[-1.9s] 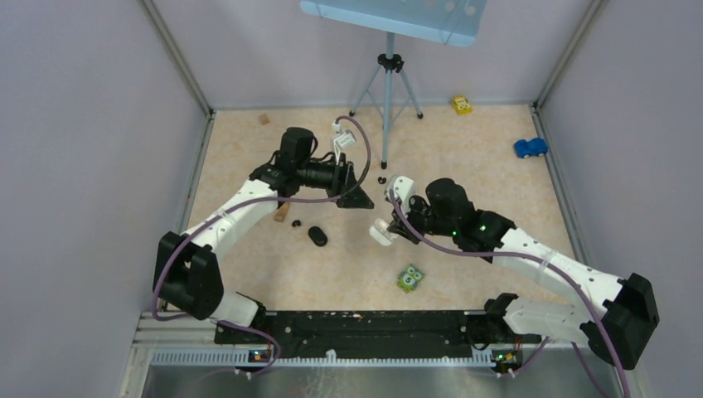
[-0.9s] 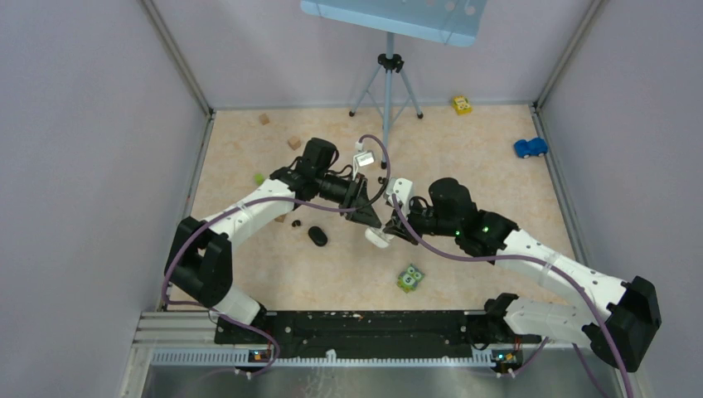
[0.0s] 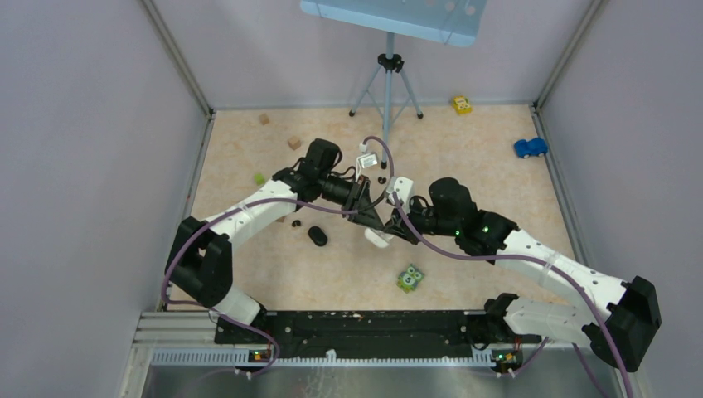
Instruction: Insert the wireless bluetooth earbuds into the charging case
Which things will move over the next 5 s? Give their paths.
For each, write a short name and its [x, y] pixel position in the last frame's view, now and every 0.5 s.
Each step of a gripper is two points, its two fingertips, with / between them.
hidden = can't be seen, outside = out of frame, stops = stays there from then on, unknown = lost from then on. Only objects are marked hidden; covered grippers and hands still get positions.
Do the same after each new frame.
white charging case: [378, 237] [378, 238] [375, 234] [367, 216] [359, 198] [356, 194] stops
robot's left gripper: [382, 225]/[384, 227] [383, 225]/[383, 226] [382, 226]/[382, 227] [377, 201]/[378, 203] [352, 189]/[354, 190] [350, 183]/[351, 184] [346, 181]/[347, 182] stops
robot's right gripper: [383, 228]/[384, 227] [384, 227]/[384, 227] [383, 228]/[400, 201] [416, 187]/[449, 180] [388, 197]/[401, 209] [368, 190]/[373, 207] [357, 191]/[360, 202] [355, 191]/[356, 201] [352, 188]/[353, 197] stops

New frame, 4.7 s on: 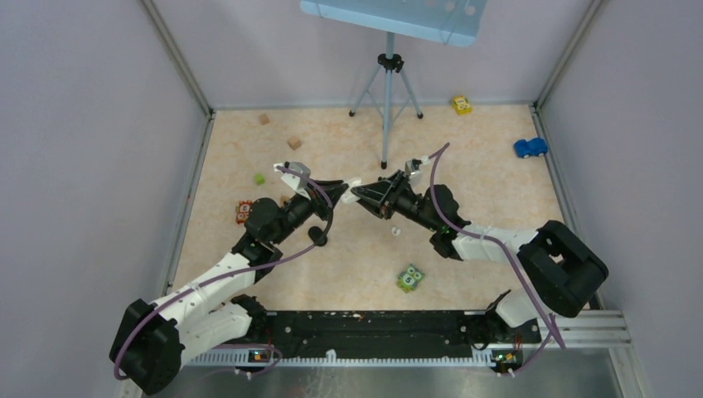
white charging case: [350, 190] [353, 195] [356, 201] [364, 209] [372, 218] [376, 225] [377, 230] [376, 226] stops
robot's left gripper: [345, 183]/[347, 184] [340, 177]/[352, 185] [330, 179]/[354, 193] [334, 172]/[358, 186] [335, 171]/[358, 180] [345, 195]/[363, 199] [343, 214]/[362, 213] [357, 219]/[365, 221] [366, 223]/[371, 224] [370, 221]/[374, 221] [372, 221]/[374, 221]
robot's right gripper: [351, 190]/[352, 195] [351, 190]/[352, 195] [355, 197]/[355, 202] [358, 198]/[359, 202] [375, 213]/[378, 214] [380, 227]/[382, 226] [380, 228]/[382, 227] [377, 224]/[378, 223] stops

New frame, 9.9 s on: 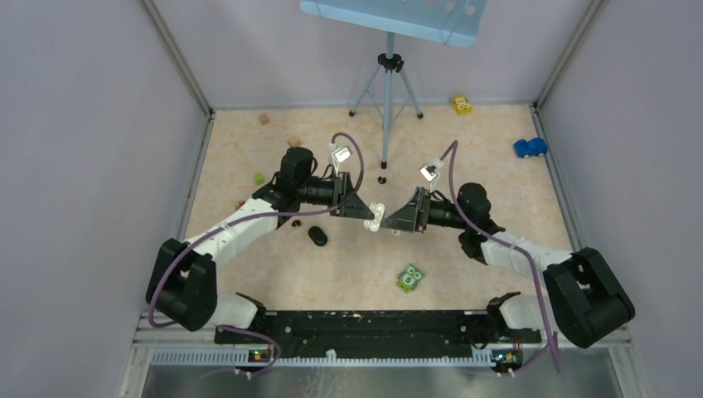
robot's left gripper: [372, 216]/[374, 216] [372, 214]/[374, 214] [372, 213]/[374, 213] [365, 213]/[374, 212] [352, 209]/[364, 209] [363, 211]/[368, 209] [367, 215]/[370, 213] stops

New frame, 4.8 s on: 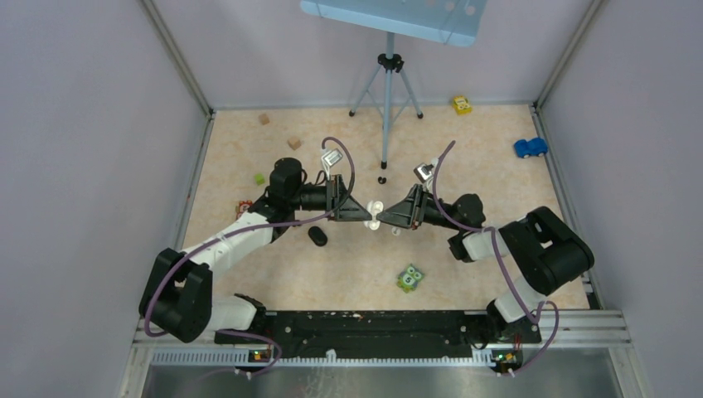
white charging case: [373, 215] [361, 215] [352, 216] stops
white earbud: hidden hidden hidden [467, 223] [467, 223] [465, 222] [447, 216] [421, 213] [418, 223] stops
robot's left gripper: [370, 217]/[372, 217] [351, 210]/[354, 209] [348, 218]/[350, 217] stops
robot's right gripper: [376, 216]/[375, 216] [398, 194]/[409, 199] [444, 213]/[452, 215] [477, 226]/[484, 230] [467, 221]/[474, 225] [467, 219]/[468, 220] [451, 215]/[451, 215] [421, 209]/[422, 209] [418, 225]/[421, 225] [415, 223]/[423, 223] [422, 226]/[430, 228]

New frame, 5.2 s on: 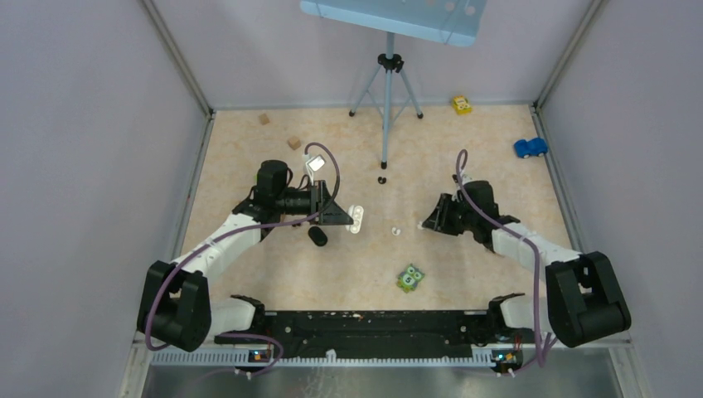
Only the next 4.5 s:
white earbud: [421, 225] hidden hidden hidden [422, 222] [402, 211] [374, 208] [365, 218] [361, 222] [359, 223]
robot's right gripper: [423, 224]/[430, 225] [417, 223]/[424, 223] [420, 223]/[425, 223] [420, 226]/[423, 226] [424, 226]/[424, 226] [399, 204]/[400, 204] [373, 213]/[373, 213] [365, 224]/[365, 224] stops

